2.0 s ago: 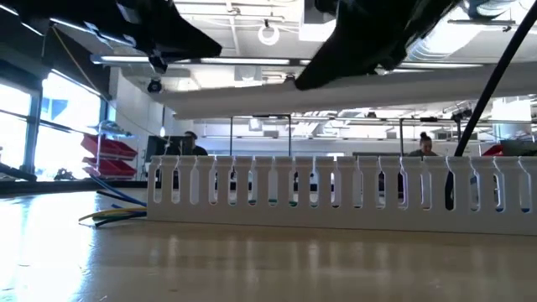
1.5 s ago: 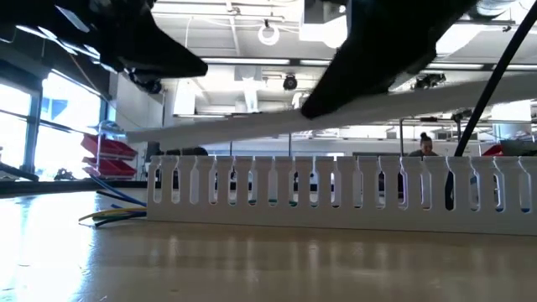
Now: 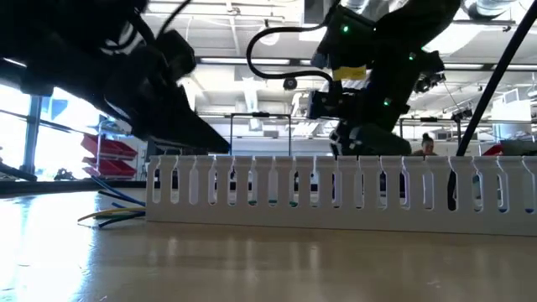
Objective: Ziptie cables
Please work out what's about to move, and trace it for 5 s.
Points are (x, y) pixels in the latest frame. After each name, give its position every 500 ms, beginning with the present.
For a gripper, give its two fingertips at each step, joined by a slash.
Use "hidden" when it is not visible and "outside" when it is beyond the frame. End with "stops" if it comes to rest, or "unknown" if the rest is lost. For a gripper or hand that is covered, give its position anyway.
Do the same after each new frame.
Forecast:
long grey duct cover: hidden hidden hidden hidden hidden hidden hidden (352, 183) (352, 181) (348, 178) (339, 173)
robot's left gripper: (229, 149)/(229, 149) (248, 179)/(250, 179) (241, 194)/(246, 192) (247, 174)/(251, 170) (247, 173)/(250, 169) (248, 171)/(252, 167) (244, 177)/(246, 174) (230, 194)/(230, 190) (233, 189)/(233, 185) (227, 194)/(227, 194) (211, 176)/(211, 176)
robot's right gripper: (332, 203)/(329, 197) (328, 200)/(328, 200) (320, 181)/(320, 181) (320, 183)/(320, 183) (319, 195)/(319, 195) (321, 187)/(319, 187) (325, 206)/(325, 205) (319, 179)/(319, 179) (317, 161)/(317, 161) (314, 159)/(314, 156) (301, 155)/(296, 159)

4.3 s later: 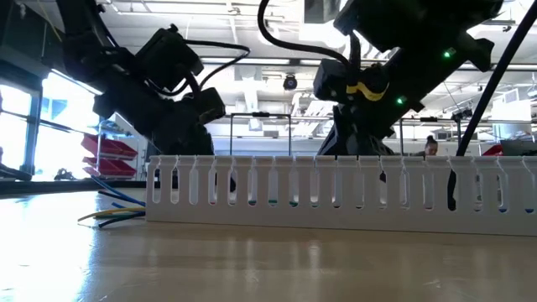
long grey duct cover: (352, 180) (343, 175) (333, 171) (323, 166) hidden hidden hidden hidden hidden hidden hidden
robot's left gripper: (235, 188)/(235, 188) (217, 188)/(217, 188) (204, 164)/(204, 164) (205, 159)/(205, 160) (201, 152)/(199, 168) (210, 112)/(213, 114) (222, 140)/(224, 141) (221, 145)/(223, 145) stops
robot's right gripper: (316, 160)/(316, 160) (306, 153)/(303, 152) (303, 155)/(298, 161) (320, 177)/(311, 183) (324, 188)/(324, 188) (324, 184)/(324, 182) (322, 201)/(315, 191) (307, 179)/(304, 178) (320, 206)/(313, 199) (305, 185)/(300, 180) (317, 221)/(312, 213)

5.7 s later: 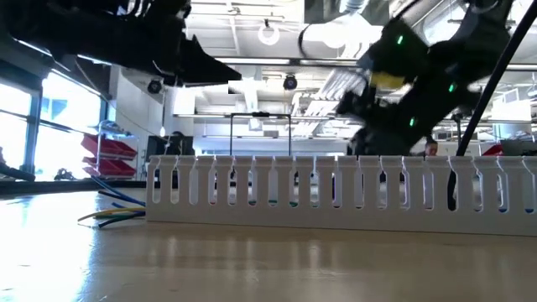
long grey duct cover: hidden (366, 96) (336, 118) (341, 114) (346, 124) (350, 133) (349, 146) (348, 156) (348, 158) stops
bundle of coloured wires: (294, 204) (294, 204) (294, 204) (301, 204) (303, 204) stops
black zip tie: (482, 105) (482, 105) (482, 105) (477, 104) (477, 104) (477, 104) (477, 105) (476, 105) (471, 105) (467, 105) (466, 104)
robot's left gripper: (240, 79)/(241, 78) (244, 48)/(244, 48) (211, 34)/(211, 34) (214, 75)/(214, 75) (210, 124)/(210, 124) (208, 167)/(208, 167) (231, 99)/(231, 99) (283, 156)/(283, 156) (283, 165)/(283, 165) (293, 132)/(290, 130) (261, 148)/(238, 136)
robot's right gripper: (326, 194)/(325, 188) (337, 95)/(335, 106) (347, 118)/(339, 129) (350, 111)/(346, 124) (357, 122)/(352, 134) (373, 145)/(366, 154) (377, 170)/(370, 174) stops

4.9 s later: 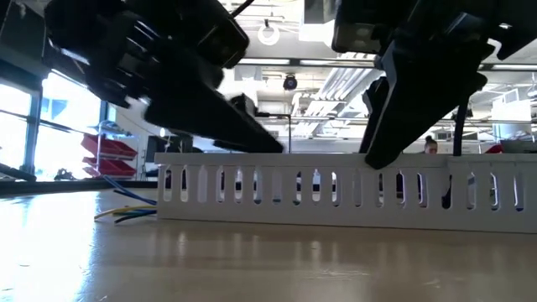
long grey duct cover: (347, 160) (360, 162) (371, 163) (360, 163) (355, 162) (352, 162) (346, 162) (337, 161) (332, 155) (328, 147) (352, 138)
grey slotted cable duct: (350, 193) (362, 191) (373, 190) (361, 190) (357, 190) (354, 190) (347, 190) (339, 192) (334, 187) (329, 180) (356, 166)
bundle of coloured wires: (304, 204) (324, 204) (341, 204) (327, 204) (322, 204) (318, 203) (310, 203) (300, 204) (298, 197) (298, 188) (331, 175)
black zip tie: (463, 105) (475, 105) (476, 116) (457, 132) (449, 132) (438, 102) (427, 101) (430, 102) (410, 112) (384, 125) (326, 107)
robot's left gripper: (282, 151)/(262, 139) (244, 184)/(224, 184) (254, 199)/(239, 200) (243, 154)/(227, 146) (256, 116)/(246, 96) (302, 112)/(298, 92) (317, 153)/(318, 146) (311, 158)/(308, 156) (309, 161)/(305, 159) (297, 124)/(299, 122) (292, 95)/(300, 86)
robot's right gripper: (371, 170)/(362, 172) (385, 153)/(374, 157) (353, 116)/(353, 116) (465, 103)/(459, 104) outside/(496, 165) (526, 176)/(481, 174) outside/(496, 140) outside outside (525, 143)/(524, 151) (509, 119)/(509, 119)

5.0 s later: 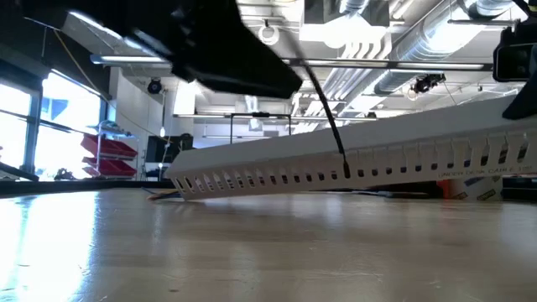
long grey duct cover: (352, 138) (312, 111) (304, 127) (294, 128) (289, 131) (289, 134) (289, 136) (298, 143) (309, 150) (300, 144) (323, 161)
grey slotted cable duct: (356, 166) (319, 141) (310, 153) (300, 154) (295, 158) (293, 161) (291, 165) (298, 170) (308, 174) (300, 171) (324, 190)
bundle of coloured wires: (331, 175) (294, 156) (284, 166) (274, 167) (268, 170) (264, 174) (261, 178) (271, 181) (284, 184) (274, 182) (298, 200)
black zip tie: (326, 107) (316, 92) (326, 104) (321, 106) (318, 108) (315, 109) (313, 111) (312, 117) (310, 126) (279, 118) (273, 113)
robot's left gripper: (292, 95)/(300, 86) (363, 86)/(381, 72) (410, 73)/(436, 65) (416, 101)/(432, 87) (418, 131)/(427, 124) (422, 118)/(422, 117) (405, 92)/(411, 91) (416, 86)/(434, 89) (417, 132)/(435, 142) (424, 113)/(443, 111) (353, 88)/(371, 80)
robot's right gripper: (509, 119)/(509, 119) (477, 63)/(477, 63) (480, 95)/(480, 95) (463, 102)/(463, 102) (463, 116)/(463, 116) (461, 119)/(461, 119) (454, 115)/(454, 115) (434, 125)/(434, 126) (432, 141)/(432, 141) (430, 114)/(427, 138) outside

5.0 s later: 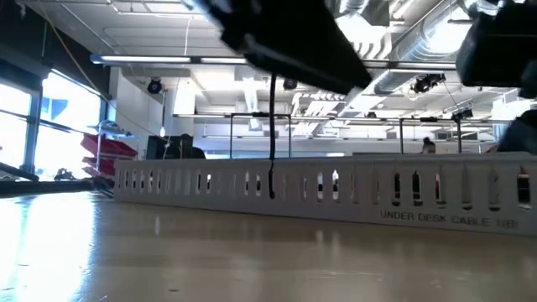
long grey duct cover: (323, 161) (323, 160) (323, 160) (337, 156) (321, 134) (325, 137) (347, 145) (355, 133) (345, 120) (333, 113) (348, 128)
grey slotted cable duct: (324, 190) (324, 190) (323, 190) (338, 189) (330, 168) (333, 172) (350, 190) (360, 183) (353, 165) (344, 157) (357, 177)
bundle of coloured wires: (298, 200) (298, 200) (297, 200) (317, 200) (307, 182) (313, 186) (328, 202) (342, 197) (333, 182) (323, 174) (339, 190)
black zip tie: (273, 113) (279, 101) (279, 99) (279, 99) (258, 92) (262, 94) (275, 99) (277, 98) (264, 93) (253, 90) (275, 95)
robot's left gripper: (353, 88)/(371, 80) (264, 107)/(275, 110) (204, 132)/(210, 145) (212, 161)/(221, 174) (208, 135)/(210, 146) (252, 129)/(248, 142) (278, 193)/(283, 215) (284, 195)/(291, 216) (285, 185)/(291, 206) (241, 137)/(228, 157) (273, 171)/(273, 191)
robot's right gripper: outside outside (494, 174)/(463, 124) (434, 163)/(425, 146) (425, 130)/(425, 130) (422, 130)/(422, 130) (420, 136)/(420, 136) (404, 81)/(403, 81) (400, 79)/(400, 79) (404, 87)/(404, 87) (411, 102)/(411, 102)

